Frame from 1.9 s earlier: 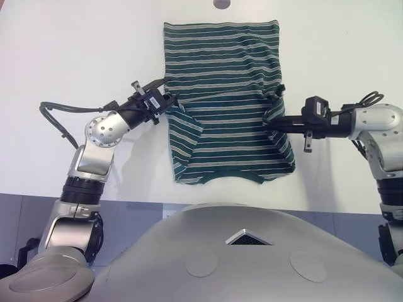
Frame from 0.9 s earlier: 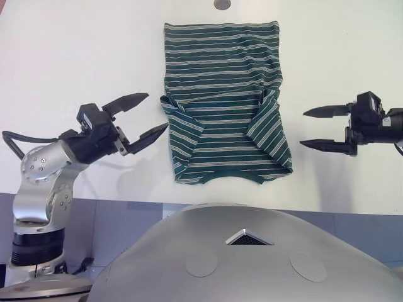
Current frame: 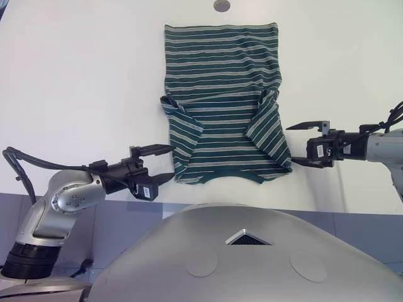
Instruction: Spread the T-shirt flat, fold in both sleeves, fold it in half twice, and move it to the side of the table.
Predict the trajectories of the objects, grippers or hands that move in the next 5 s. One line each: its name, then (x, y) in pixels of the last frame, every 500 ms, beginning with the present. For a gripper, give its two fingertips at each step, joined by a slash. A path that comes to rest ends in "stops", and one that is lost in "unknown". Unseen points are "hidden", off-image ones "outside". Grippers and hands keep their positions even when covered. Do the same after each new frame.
green striped T-shirt: (225, 103) (225, 103) (225, 103) (234, 123) (228, 100) (222, 76) (222, 57) (228, 50) (233, 46) (237, 47) (239, 50)
left gripper: (176, 147)/(176, 174) (181, 151)/(179, 173) (183, 160)/(182, 165) (190, 181)/(189, 184) (172, 117)/(172, 120) (160, 53)/(160, 58) (168, 4)/(168, 8) (174, 2)/(175, 4) (180, 0)/(181, 1) (190, 1)/(191, 4) (197, 3)/(198, 8)
right gripper: (285, 129)/(289, 159) (277, 148)/(281, 177) (280, 162)/(280, 171) (297, 188)/(298, 191) (287, 135)/(287, 138) (278, 81)/(278, 85) (281, 34)/(280, 38) (296, 17)/(295, 21) (304, 8)/(303, 12) (303, 19)/(303, 23) (301, 34)/(300, 38)

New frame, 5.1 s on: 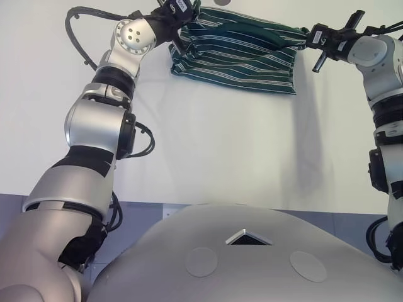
green striped T-shirt: (239, 52) (238, 52) (237, 52) (241, 65) (240, 80) (234, 82) (237, 80) (238, 104) (239, 111) (244, 102) (256, 81)
left gripper: (197, 5)/(198, 9) (194, 3)/(205, 7) (192, 1)/(213, 4) (213, 17)/(228, 49) (217, 41)/(218, 83) (210, 48)/(212, 91) (202, 44)/(210, 87) (214, 16)/(227, 70) (205, 9)/(223, 65) (204, 17)/(220, 69) (208, 18)/(222, 72)
right gripper: (299, 36)/(298, 41) (304, 21)/(293, 44) (310, 6)/(288, 46) (289, 57)/(280, 100) (273, 76)/(266, 119) (283, 50)/(263, 93) (297, 42)/(273, 80) (269, 108)/(261, 146) (271, 31)/(252, 78) (266, 13)/(245, 52) (312, 0)/(285, 26)

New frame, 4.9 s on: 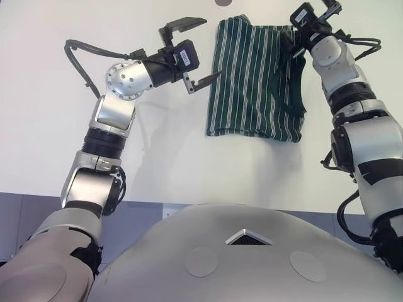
green striped T-shirt: (256, 81) (256, 81) (256, 81) (256, 81) (256, 81) (253, 82) (253, 82) (252, 82) (251, 84) (246, 96) (247, 73)
left gripper: (207, 21)/(222, 72) (212, 8)/(220, 75) (199, 110)/(200, 149) (201, 109)/(198, 141) (201, 116)/(199, 130) (195, 119)/(194, 123) (201, 109)/(198, 120) (203, 116)/(199, 126) (207, 115)/(205, 120) (196, 110)/(195, 116) (200, 37)/(200, 42)
right gripper: (312, 0)/(281, 32) (315, 0)/(301, 0) (272, 128)/(280, 173) (284, 123)/(288, 158) (282, 118)/(284, 140) (281, 126)/(282, 134) (280, 126)/(281, 134) (279, 126)/(280, 134) (276, 127)/(277, 134) (271, 131)/(271, 140) (282, 74)/(281, 80)

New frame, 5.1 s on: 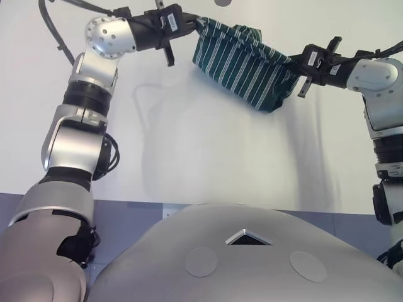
green striped T-shirt: (247, 67) (240, 89) (232, 111) (232, 105) (221, 94) (220, 82) (223, 82) (221, 75) (218, 71) (245, 63) (314, 47)
left gripper: (201, 19)/(201, 24) (197, 54)/(197, 59) (193, 89)/(193, 95) (198, 83)/(198, 87) (193, 68)/(195, 74) (169, 42)/(177, 40) (201, 45)/(213, 83) (198, 52)/(207, 85) (170, 9)/(196, 31) (145, 0)/(177, 0) (139, 0)/(169, 0)
right gripper: (285, 60)/(284, 65) (282, 79)/(281, 86) (279, 99)/(279, 106) (268, 86)/(268, 91) (255, 75)/(251, 87) (309, 28)/(286, 34) (226, 22)/(208, 67) (261, 34)/(242, 70) (254, 6)/(229, 26) (252, 8)/(226, 33) (333, 1)/(303, 5)

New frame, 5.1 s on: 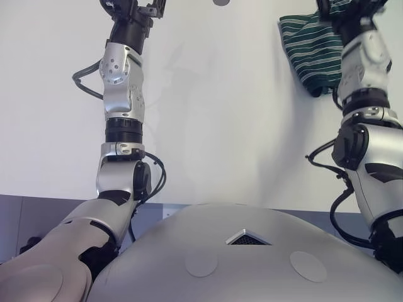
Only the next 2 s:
green striped T-shirt: (327, 44) (326, 44) (325, 43) (328, 41) (334, 38)
left gripper: (137, 0)/(167, 0) (152, 0)/(181, 0) (166, 0)/(194, 0) (179, 0)/(205, 0) (184, 0)/(209, 0)
right gripper: (349, 0)/(318, 0) (316, 0)/(288, 0) (282, 0)/(257, 0) (258, 0)/(234, 0) (252, 0)/(225, 0)

